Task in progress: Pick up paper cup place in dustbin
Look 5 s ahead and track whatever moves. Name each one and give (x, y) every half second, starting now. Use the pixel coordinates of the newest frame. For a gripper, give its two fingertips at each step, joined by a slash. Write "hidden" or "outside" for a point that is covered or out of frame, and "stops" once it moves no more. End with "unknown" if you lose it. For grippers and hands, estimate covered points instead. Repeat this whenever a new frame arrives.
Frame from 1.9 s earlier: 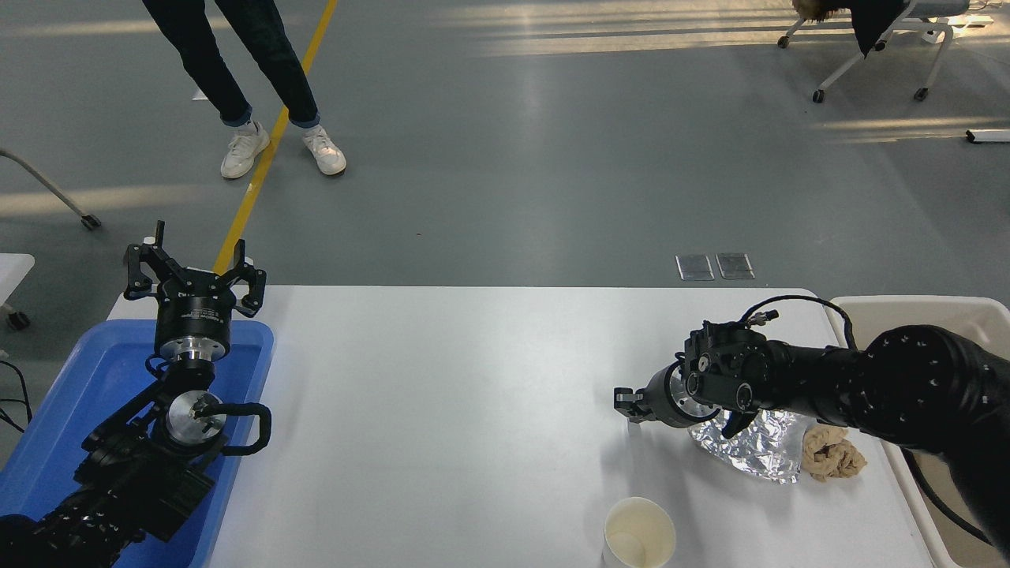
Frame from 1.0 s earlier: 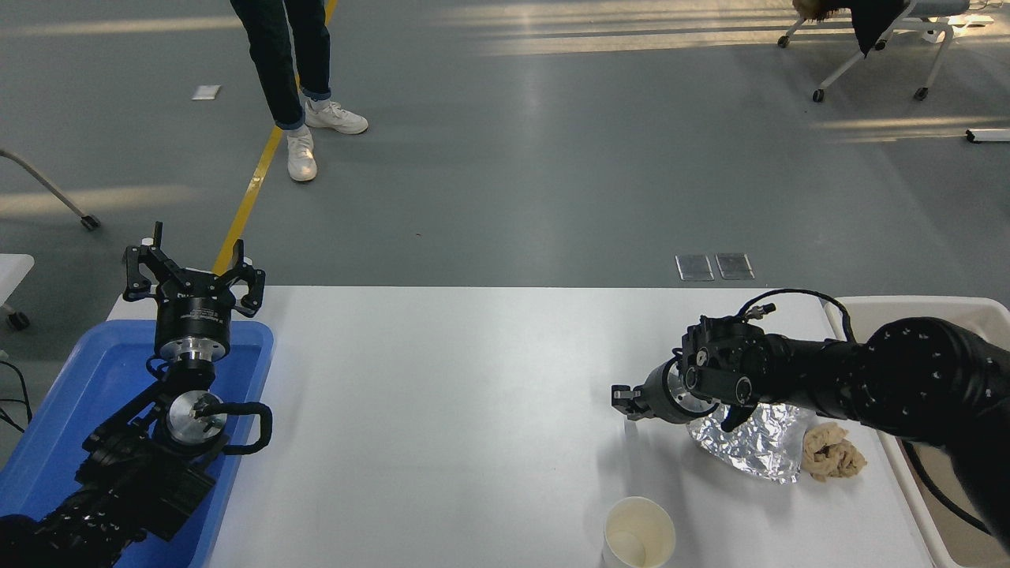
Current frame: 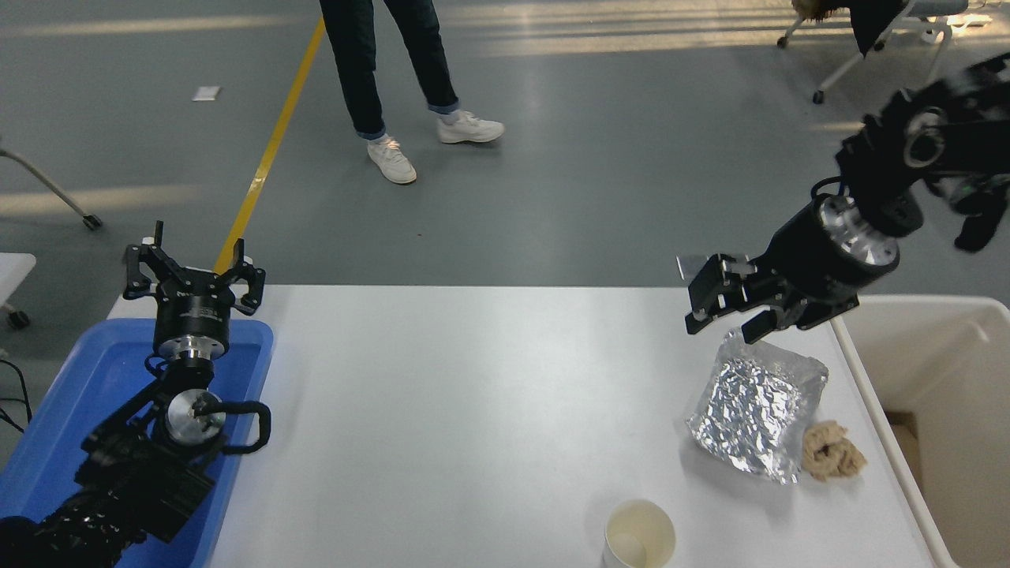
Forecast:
white paper cup: (638, 538) (638, 538) (638, 538) (638, 538) (638, 538) (638, 538) (638, 538) (638, 538) (638, 538) (641, 536) (689, 504)
robot's right gripper: (679, 330)/(754, 341) (752, 326)/(836, 339) (826, 355)/(921, 359) (827, 329)/(922, 327) (847, 314)/(938, 302) (764, 409)/(848, 407) (681, 456)/(754, 456) (653, 507)/(723, 508) (645, 537)/(711, 545) (675, 540)/(675, 540) (710, 511)/(710, 511)

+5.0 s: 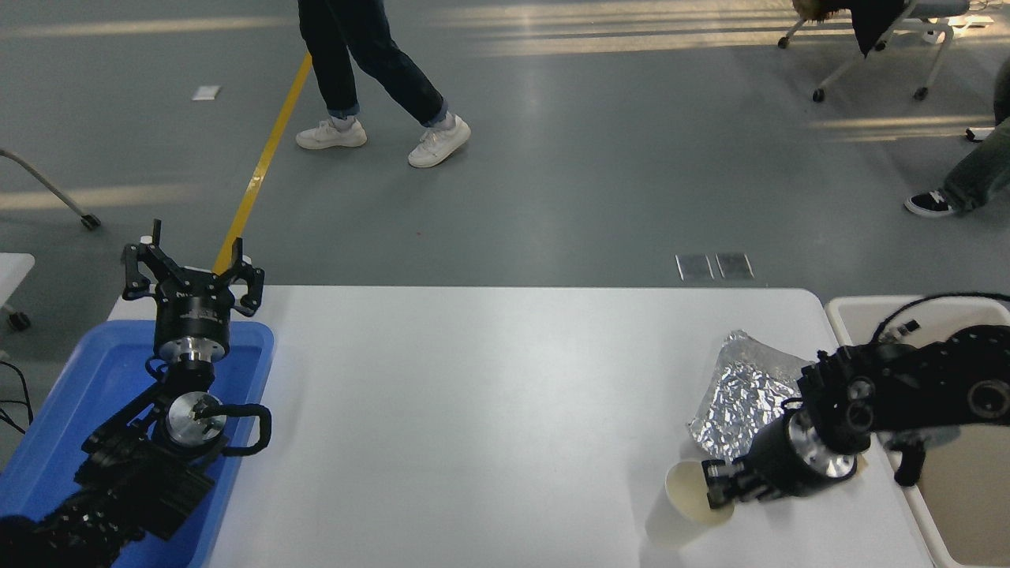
white paper cup: (690, 503) (758, 385) (831, 304) (925, 256) hidden hidden (977, 433) (903, 465) hidden hidden hidden
robot's right gripper: (713, 508)/(713, 508) (795, 390)/(795, 390) (854, 316)/(854, 316) (1001, 255)/(1001, 255) outside outside outside (966, 416)/outside (971, 383)/outside (834, 349)/(910, 376) (737, 348)/(819, 361)

